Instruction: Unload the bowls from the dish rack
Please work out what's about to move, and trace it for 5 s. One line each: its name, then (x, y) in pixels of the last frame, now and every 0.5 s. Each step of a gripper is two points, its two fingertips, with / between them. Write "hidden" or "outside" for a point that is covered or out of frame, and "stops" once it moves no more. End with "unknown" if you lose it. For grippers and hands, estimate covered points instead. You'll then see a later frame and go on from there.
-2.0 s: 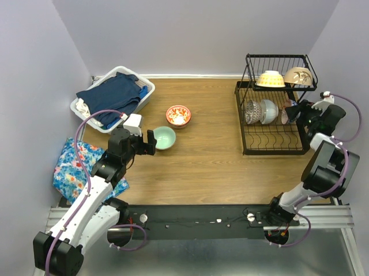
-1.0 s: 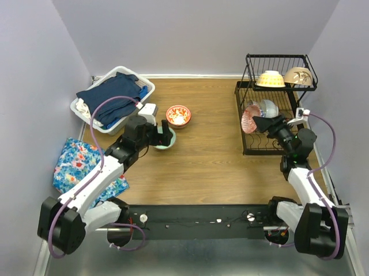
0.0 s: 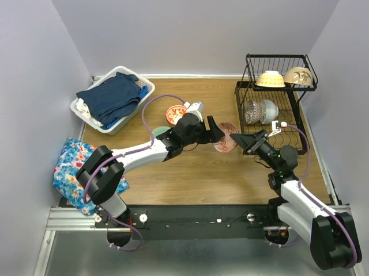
red patterned bowl: (225, 137) (219, 139) (201, 128) (192, 112) (204, 116) (210, 118) stops
robot's left gripper: (210, 134)/(223, 133) (216, 140)/(216, 140) (188, 132)/(188, 132) (183, 109)/(183, 109) (197, 115)/(197, 115) (198, 120)/(200, 119) (195, 117)/(206, 115) (174, 114)/(192, 114) (142, 140)/(162, 142) (138, 140)/(158, 143) (139, 140)/(158, 143)
robot's right gripper: (231, 134)/(233, 136) (229, 138)/(231, 140) (224, 133)/(233, 133) (227, 137)/(241, 136) (227, 136)/(242, 135) (227, 137)/(242, 136) (231, 132)/(247, 131) (239, 123)/(257, 124) (266, 122)/(283, 129) (270, 117)/(284, 122) (267, 109)/(280, 109)

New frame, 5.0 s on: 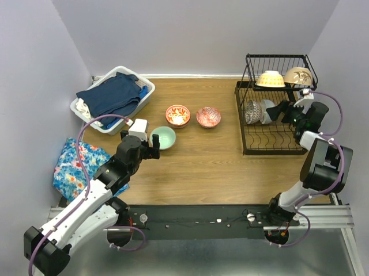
white bowl: (269, 112) (269, 112) (269, 112) (269, 112) (269, 112) (272, 114) (275, 123) (285, 121) (284, 122) (282, 123) (281, 124)
robot's right gripper: (267, 109)/(281, 109) (265, 111)/(278, 110) (265, 113)/(278, 113) (263, 113)/(275, 113) (264, 113)/(275, 113) (267, 112)/(280, 112) (278, 112)/(279, 112) (280, 120)/(284, 121) (282, 113)/(293, 118) (285, 120)/(295, 126) (286, 130)/(295, 137)

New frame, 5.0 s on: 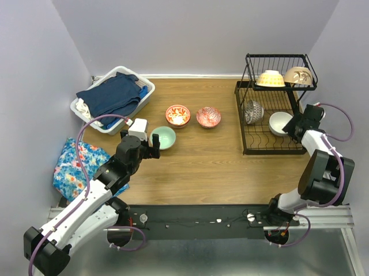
white bowl: (281, 124) (283, 124) (276, 117) (228, 134) (202, 147) (189, 141) (192, 141) stops
robot's left gripper: (139, 139)/(159, 142) (139, 140)/(159, 142) (144, 143)/(163, 146) (141, 143)/(160, 145) (126, 142)/(146, 142) stops
robot's right gripper: (286, 130)/(295, 136) (290, 134)/(290, 134) (285, 124)/(285, 124) (237, 135)/(238, 135) (212, 146)/(212, 146) (199, 140)/(201, 140) (202, 137)/(211, 135) (216, 127)/(235, 125) (249, 120)/(266, 124) (256, 115)/(271, 118) (252, 114)/(266, 115)

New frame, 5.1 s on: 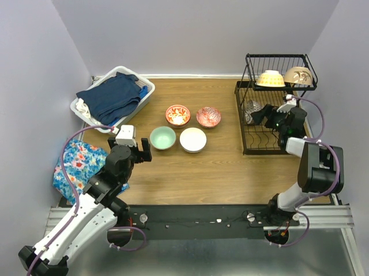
brown lattice-patterned bowl: (254, 112) (254, 112) (255, 112) (260, 113) (265, 118) (263, 110) (235, 115) (225, 121) (224, 124) (210, 114) (212, 112)
robot's left gripper: (128, 143)/(149, 144) (129, 144)/(150, 144) (129, 143)/(150, 144) (129, 143)/(150, 144) (134, 142)/(154, 144) (158, 131)/(176, 133) (192, 120)/(208, 120) (209, 126)/(222, 124) (217, 125)/(217, 125) (199, 113)/(199, 113) (201, 110)/(201, 110)
robot's right gripper: (252, 113)/(266, 115) (248, 113)/(260, 113) (250, 115)/(260, 114) (255, 113)/(267, 113) (260, 117)/(272, 122) (261, 110)/(270, 117) (238, 116)/(243, 120) (230, 124)/(233, 125) (229, 128)/(232, 128) (228, 128)/(237, 128) (226, 134)/(238, 133)

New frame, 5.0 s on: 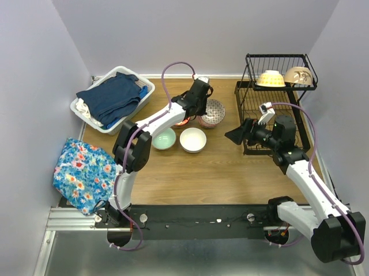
robot's left gripper: (201, 110)/(201, 110) (198, 111)/(202, 111) (195, 107)/(206, 108) (178, 104)/(196, 106) (142, 137)/(162, 139) (137, 140)/(157, 141) (138, 141)/(158, 143) stops
robot's right gripper: (226, 134)/(238, 133) (225, 134)/(237, 134) (226, 131)/(239, 130) (236, 116)/(253, 116) (254, 82)/(271, 93) (286, 71)/(294, 89) (279, 73)/(282, 89) (275, 69)/(275, 85) (275, 70)/(273, 83) (276, 72)/(273, 82) (275, 75)/(273, 80)

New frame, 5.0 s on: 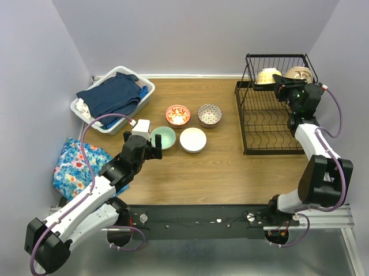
yellow checked bowl: (270, 76) (270, 74) (271, 71) (272, 63) (267, 68) (253, 91) (238, 113) (229, 126) hidden hidden (197, 154)
robot's left gripper: (141, 142)/(160, 144) (141, 142)/(160, 144) (141, 141)/(160, 144) (141, 141)/(160, 144) (141, 141)/(160, 144) (141, 141)/(161, 144) (140, 141)/(160, 143) (137, 143)/(157, 144) (141, 144)/(161, 144) (153, 138)/(173, 138) (168, 146)/(188, 148)
robot's right gripper: (275, 75)/(273, 80) (273, 72)/(273, 73) (273, 68)/(273, 68) (275, 61)/(275, 61) (274, 56)/(274, 57) (266, 78)/(266, 78) (241, 115)/(241, 115) (225, 139)/(225, 139) (206, 154)/(206, 154) (196, 163)/(197, 163) (195, 166)/(196, 165)

